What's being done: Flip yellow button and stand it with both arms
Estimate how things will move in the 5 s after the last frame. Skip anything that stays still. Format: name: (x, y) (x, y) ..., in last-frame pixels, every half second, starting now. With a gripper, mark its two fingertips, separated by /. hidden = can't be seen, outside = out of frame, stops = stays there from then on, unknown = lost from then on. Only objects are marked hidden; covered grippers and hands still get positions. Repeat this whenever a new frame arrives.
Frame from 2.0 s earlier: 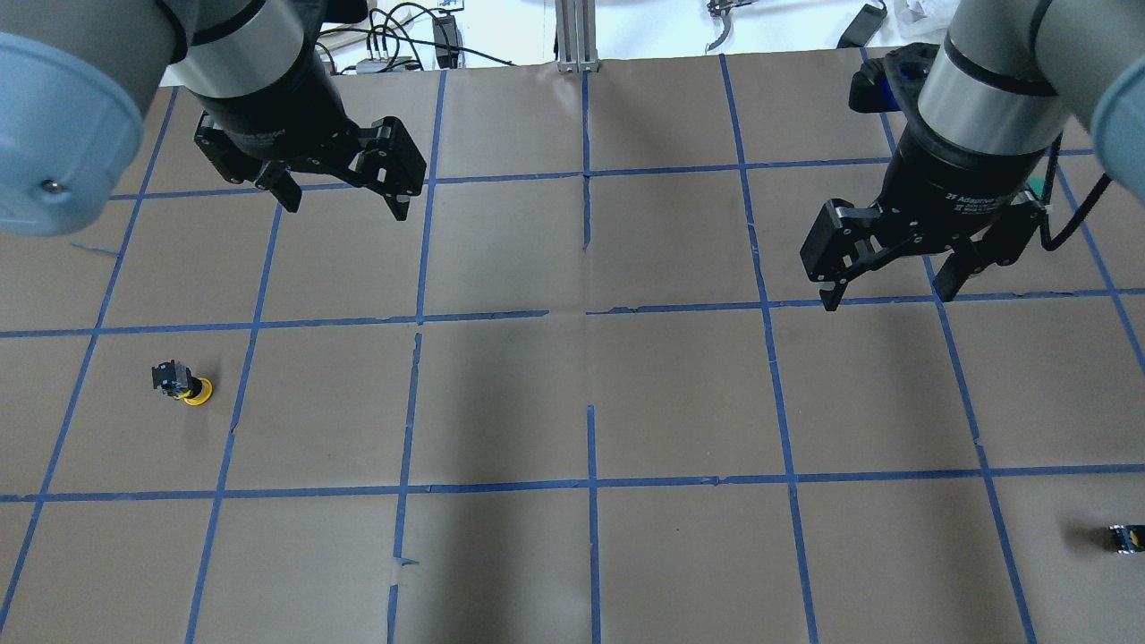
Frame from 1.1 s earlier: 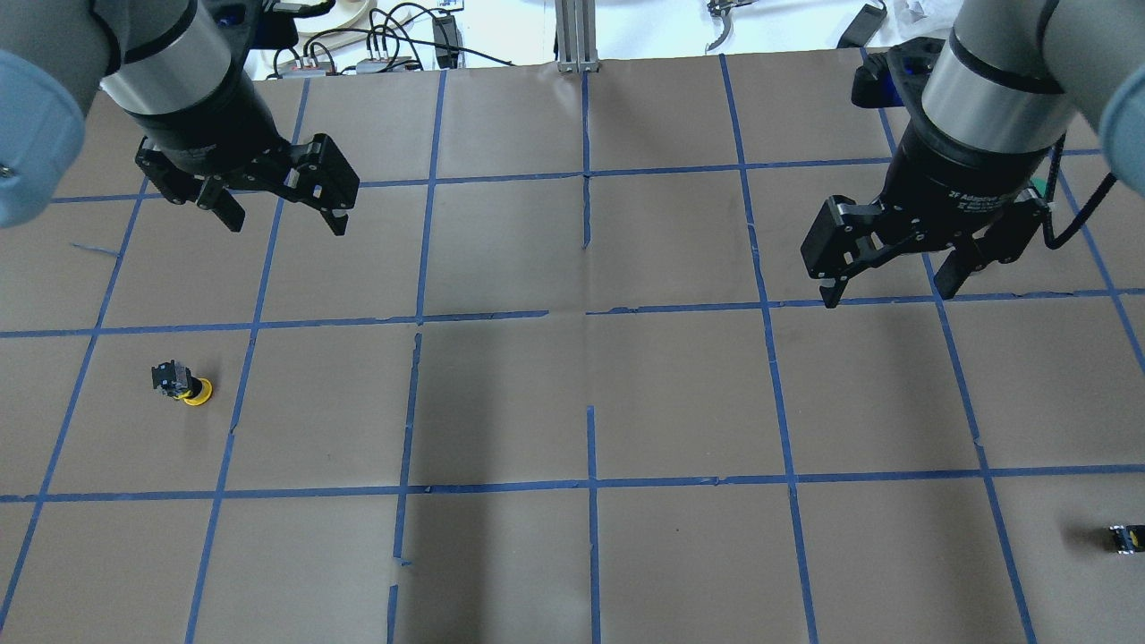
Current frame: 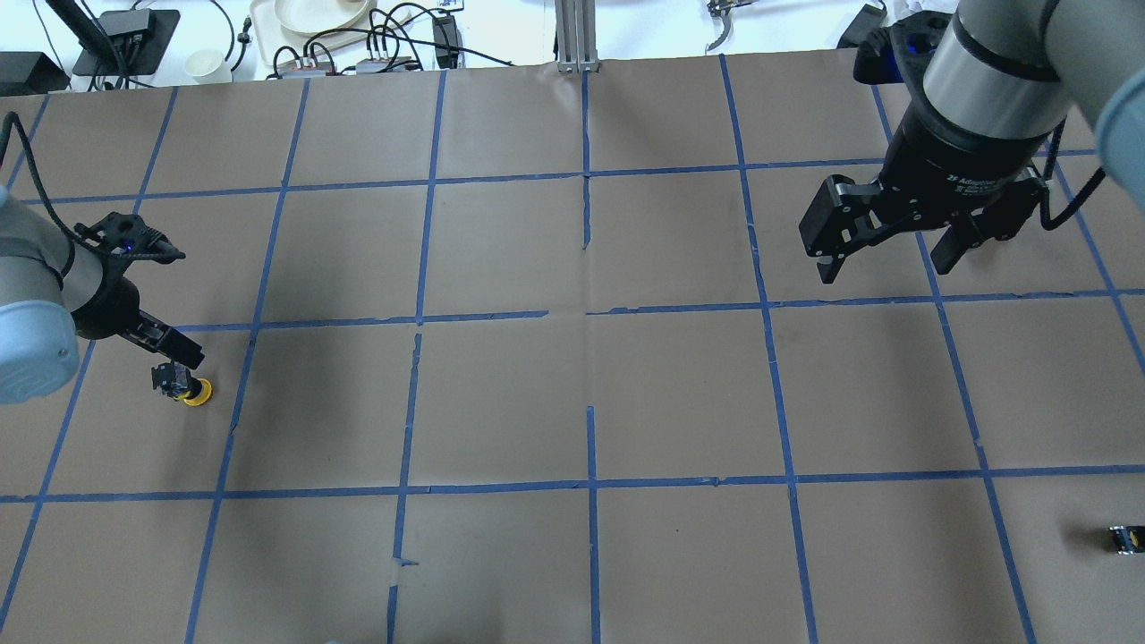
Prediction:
yellow push button: (183, 383) (182, 383) (180, 387) (180, 390) (192, 391) (260, 378) (370, 352) (504, 299) (569, 262) (614, 230) (640, 215)
robot's left gripper: (139, 333)/(194, 358) (137, 349)/(188, 373) (165, 362)/(179, 369) (166, 362)/(180, 368) (176, 363)/(189, 368) (236, 350)/(247, 352) (349, 327)/(355, 325) (484, 284)/(486, 278) (562, 215)/(559, 208) (595, 206)/(591, 199) (609, 206)/(605, 199)
robot's right gripper: (829, 274)/(934, 267) (828, 272)/(933, 265) (828, 272)/(933, 265) (826, 276)/(930, 269) (804, 268)/(909, 278) (704, 218)/(786, 283) (660, 180)/(724, 264) (632, 175)/(687, 265) (629, 169)/(679, 259) (662, 133)/(703, 227) (657, 127)/(695, 222)

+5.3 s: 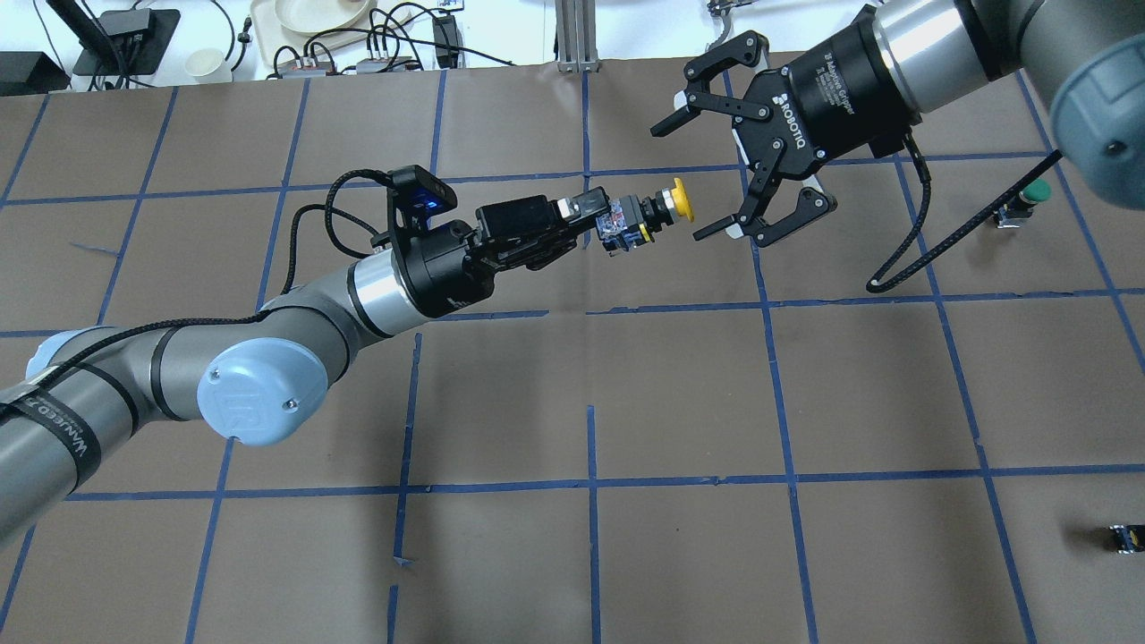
yellow push button: (644, 216) (644, 216) (644, 216) (644, 216) (648, 213) (687, 213) (768, 222) (909, 264) (1053, 293) (1115, 302) (1127, 310)
robot's left gripper: (610, 205)/(606, 198) (611, 204)/(607, 197) (610, 204)/(606, 196) (610, 204)/(606, 197) (609, 212)/(597, 193) (608, 237)/(599, 208) (578, 278)/(601, 257) (479, 265)/(537, 244) (296, 241)/(382, 247) (224, 226)/(325, 226) (265, 223)/(365, 208)
robot's right gripper: (657, 138)/(696, 233) (658, 156)/(697, 249) (657, 166)/(692, 250) (658, 190)/(675, 232) (659, 188)/(676, 230) (688, 176)/(708, 217) (773, 200)/(803, 233) (895, 256)/(938, 268) (1066, 270)/(1106, 273) (1129, 288)/outside (1139, 302)/outside

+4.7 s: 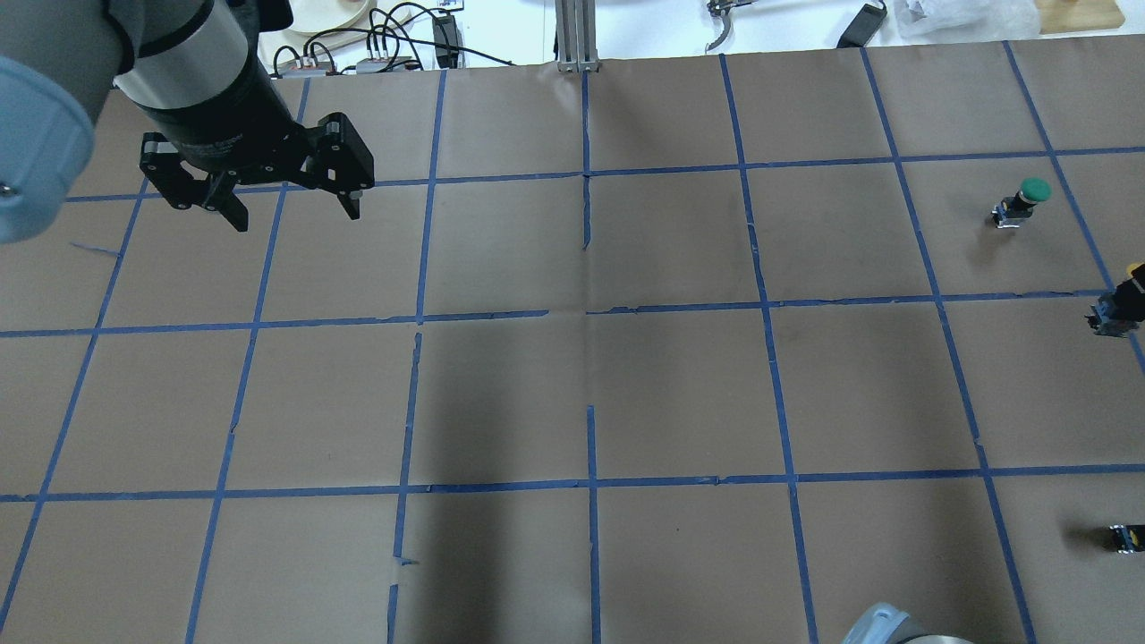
yellow push button: (1122, 304) (1128, 314) (1111, 321) (1089, 335) (1077, 345) (1071, 351) stops
robot's left gripper: (250, 223)/(351, 212) (266, 211)/(366, 198) (271, 199)/(370, 191) stops
robot's right gripper: (1132, 295)/outside outside (1127, 316)/outside (1097, 336)/(1124, 325) (1086, 345)/(1114, 334) (1077, 353)/(1105, 342) (1078, 355)/(1108, 344) (1086, 359)/outside (1085, 347)/outside (1036, 303)/(1122, 293) (929, 255)/(1025, 249)

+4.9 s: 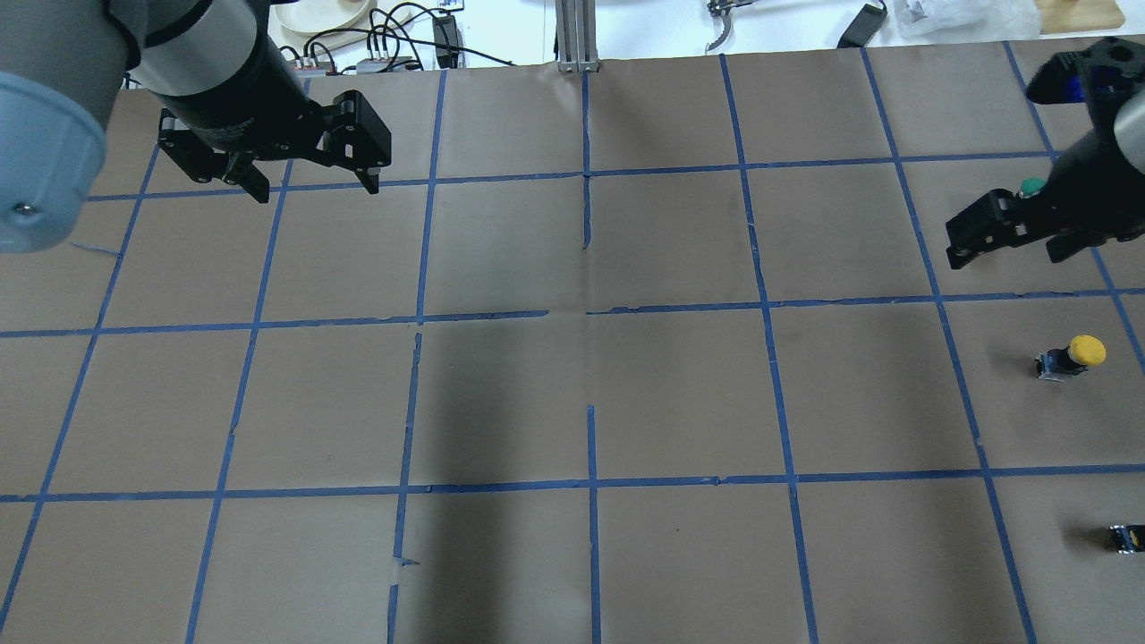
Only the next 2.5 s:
robot's right gripper: (958, 261)/(1052, 256) (849, 256)/(949, 248) (824, 302)/(924, 296) (848, 307)/(952, 297) (844, 308)/(947, 299) (835, 308)/(937, 300)

